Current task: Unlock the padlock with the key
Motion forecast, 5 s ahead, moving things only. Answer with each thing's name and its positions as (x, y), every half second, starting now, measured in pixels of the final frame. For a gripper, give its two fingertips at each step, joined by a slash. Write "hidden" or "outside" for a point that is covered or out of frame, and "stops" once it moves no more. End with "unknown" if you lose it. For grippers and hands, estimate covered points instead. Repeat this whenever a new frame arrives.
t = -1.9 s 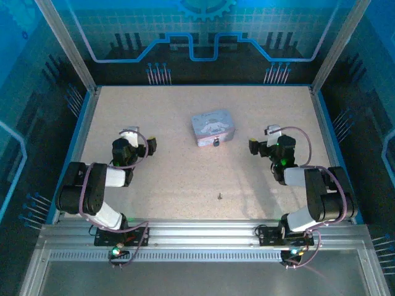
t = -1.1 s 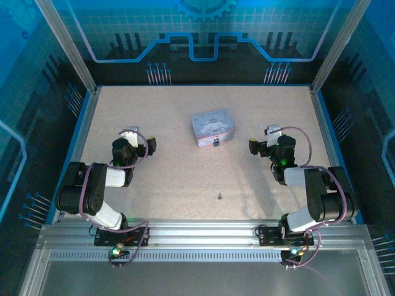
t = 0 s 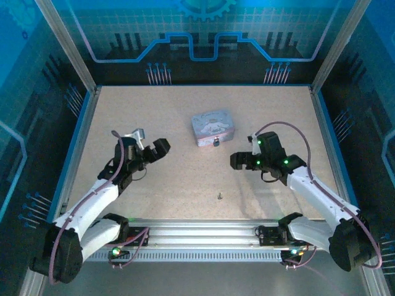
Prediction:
small metal key: (220, 196) (220, 196) (220, 196) hidden hidden hidden hidden hidden hidden (202, 158) (199, 159)
robot's left gripper: (153, 151)/(168, 143) (172, 162)/(185, 154) (178, 164)/(191, 156) (176, 165)/(189, 156) (175, 165)/(188, 156) (174, 165)/(187, 156) (173, 165)/(187, 156) (175, 163)/(188, 153) (187, 162)/(192, 144) (200, 164)/(200, 147) (201, 163)/(199, 151)
robot's right gripper: (233, 159)/(252, 159) (221, 185)/(235, 184) (215, 192)/(225, 191) (217, 197)/(224, 195) (218, 198)/(223, 197) (220, 198)/(221, 198) (222, 194)/(222, 194) (222, 180)/(222, 180) (214, 158)/(214, 158) (201, 152)/(201, 152) (199, 153)/(199, 153)

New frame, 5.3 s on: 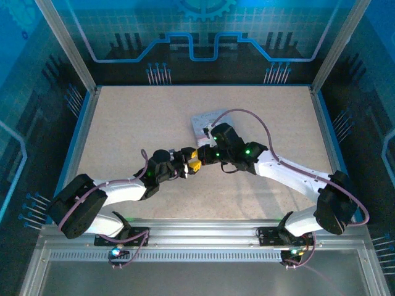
small metal key: (199, 160) (198, 160) (198, 159) (198, 151) (199, 136) (201, 129) (201, 127) (200, 126) (200, 126) (200, 127) (214, 134)
robot's left gripper: (200, 161)/(199, 152) (200, 158)/(199, 153) (197, 156)/(197, 155) (195, 149)/(195, 148) (198, 123)/(198, 123) (202, 115)/(202, 115) (202, 114)/(203, 115) (202, 114)/(202, 114) (201, 114)/(202, 114) (201, 113)/(201, 113) (186, 112)/(200, 114)
robot's right gripper: (199, 153)/(199, 153) (198, 154)/(198, 154) (199, 156)/(199, 156) (203, 155)/(207, 154) (212, 137)/(218, 136) (206, 131)/(209, 127) (200, 130)/(203, 127) (200, 130)/(202, 128) (200, 129)/(201, 128) (201, 129)/(201, 129) (213, 138)/(213, 138)

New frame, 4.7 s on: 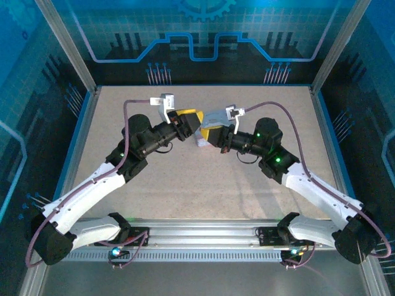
small metal key: (201, 128) (223, 139) (244, 149) (254, 155) (254, 155) (256, 155) (258, 155) (257, 156) (257, 158) (244, 156) (231, 154)
blue and pink tin box: (213, 128) (213, 128) (213, 128) (213, 128) (213, 128) (213, 130) (212, 133) (214, 137) (216, 140) stops
small blue padlock: hidden (216, 142) (216, 142) (216, 142) (216, 142) (214, 144) (212, 148) (210, 151) stops
robot's left gripper: (196, 111)/(202, 113) (187, 112)/(205, 114) (202, 114)/(222, 117) (220, 121)/(238, 127) (226, 125)/(244, 132) (226, 126)/(244, 133) (224, 133)/(241, 140) (224, 142)/(242, 150) (225, 144)/(243, 152) (210, 129)/(229, 136) (189, 146)/(206, 150)
robot's right gripper: (203, 131)/(203, 131) (224, 141)/(224, 141) (248, 154)/(248, 154) (256, 159)/(256, 159) (257, 160)/(257, 160) (257, 160)/(257, 160) (260, 160)/(260, 160) (261, 161)/(261, 161) (260, 163)/(260, 163) (254, 163)/(254, 163) (232, 160)/(232, 160)

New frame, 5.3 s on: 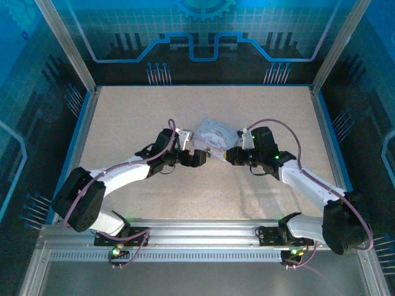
small metal key: (223, 153) (223, 149) (221, 145) stops
robot's left gripper: (189, 152)/(205, 156) (192, 156)/(207, 159) (196, 154)/(210, 155) (200, 154)/(211, 155) (203, 153)/(212, 154) (206, 154)/(212, 155) (207, 154)/(213, 154) (207, 155)/(213, 155) (210, 156)/(216, 155) stops
robot's right gripper: (225, 155)/(225, 155) (225, 152)/(225, 152) (221, 144)/(221, 144) stops

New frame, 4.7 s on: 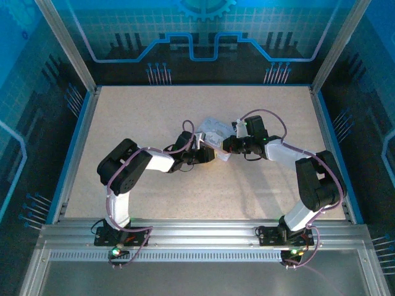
small metal key: (220, 144) (224, 144) (228, 166) (225, 166) (222, 166) (220, 164) (219, 162) (219, 162) stops
robot's right gripper: (222, 146)/(222, 146) (225, 145)/(225, 145) (229, 170)/(229, 170) (228, 168)/(228, 168) (224, 168)/(224, 168) (222, 166)/(222, 166) (221, 165)/(221, 165) (222, 164)/(222, 164) (222, 162)/(222, 162) (222, 162)/(222, 162) (220, 159)/(220, 159)

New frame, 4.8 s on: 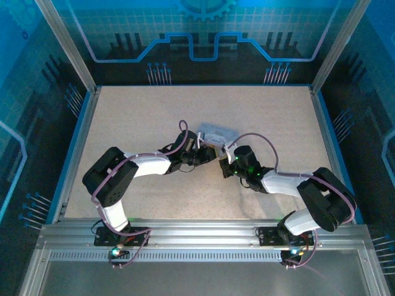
small blue padlock: (216, 154) (216, 154) (216, 154) (216, 155) (216, 157) (217, 159) (216, 160) stops
robot's left gripper: (213, 157)/(216, 156) (213, 156)/(216, 155) (213, 156)/(216, 155) (214, 160)/(217, 158) (214, 161)/(218, 159) (206, 163)/(214, 160) (202, 163)/(208, 158) (204, 163)/(210, 157) (207, 166)/(212, 161) (211, 164)/(216, 159) (213, 164)/(217, 160)
robot's right gripper: (221, 159)/(221, 159) (219, 158)/(219, 158) (219, 159)/(219, 159) (221, 162)/(221, 162) (220, 164)/(220, 164) (221, 165)/(221, 165) (219, 167)/(219, 167) stops

